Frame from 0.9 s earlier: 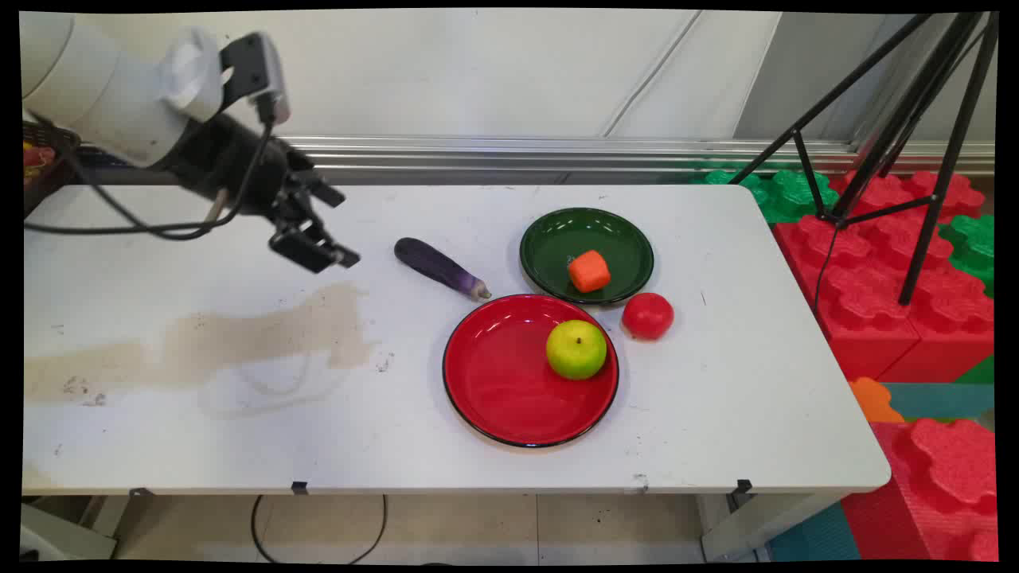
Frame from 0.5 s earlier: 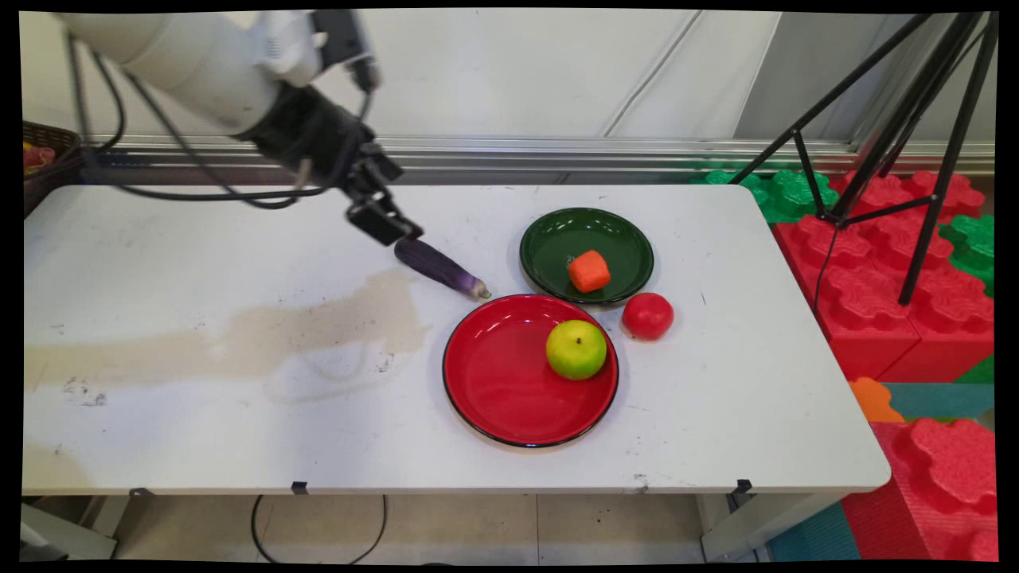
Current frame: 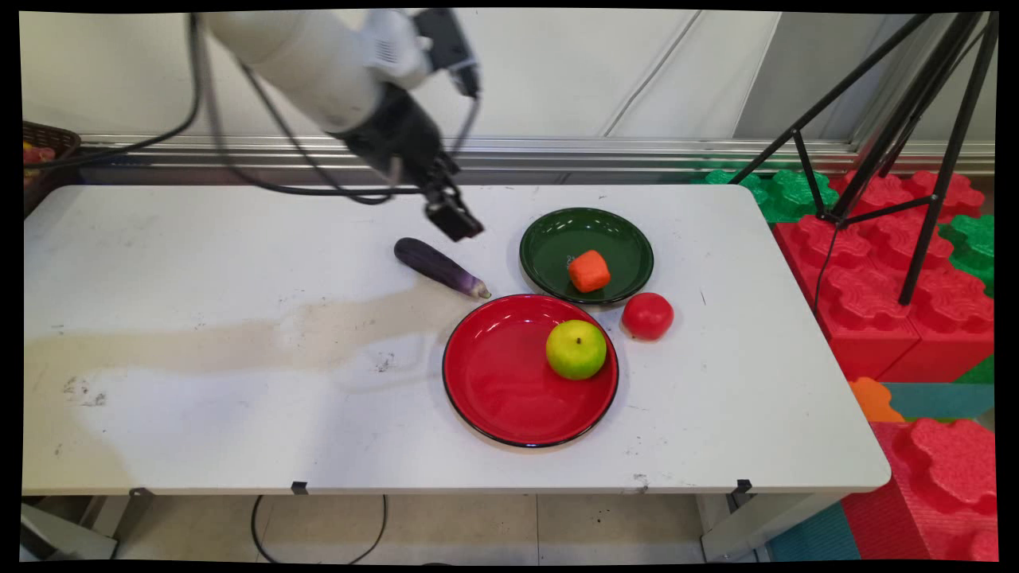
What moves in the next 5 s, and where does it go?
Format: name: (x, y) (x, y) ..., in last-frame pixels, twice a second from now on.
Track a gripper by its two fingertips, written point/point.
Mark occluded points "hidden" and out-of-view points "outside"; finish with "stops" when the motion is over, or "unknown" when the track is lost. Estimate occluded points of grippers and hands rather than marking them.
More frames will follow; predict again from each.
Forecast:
orange carrot piece: (589, 271) (589, 271) (589, 271) (588, 270) (587, 269) (586, 267) (568, 225) (549, 180) (476, 190) (408, 222) (379, 264)
black robot gripper: (471, 232)/(454, 174) (525, 241)/(506, 185) (566, 258)/(547, 208) (585, 266)/(564, 224) (596, 271)/(573, 238) (607, 277)/(582, 251) (590, 236)/(568, 211) (571, 192)/(552, 168) (500, 203)/(482, 178) (432, 233)/(416, 207) (401, 276)/(387, 251)

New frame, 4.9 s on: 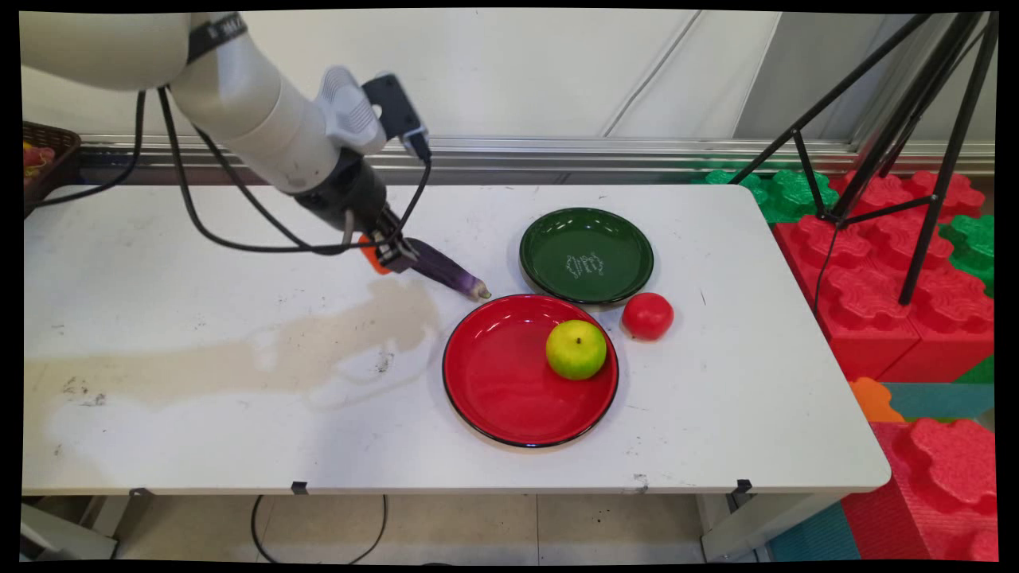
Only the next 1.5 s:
orange carrot piece: (380, 253) (375, 295) (377, 312) (381, 328)
black robot gripper: (403, 264)/(388, 239) (397, 309)/(383, 284) (398, 328)/(384, 302) (399, 345)/(386, 319)

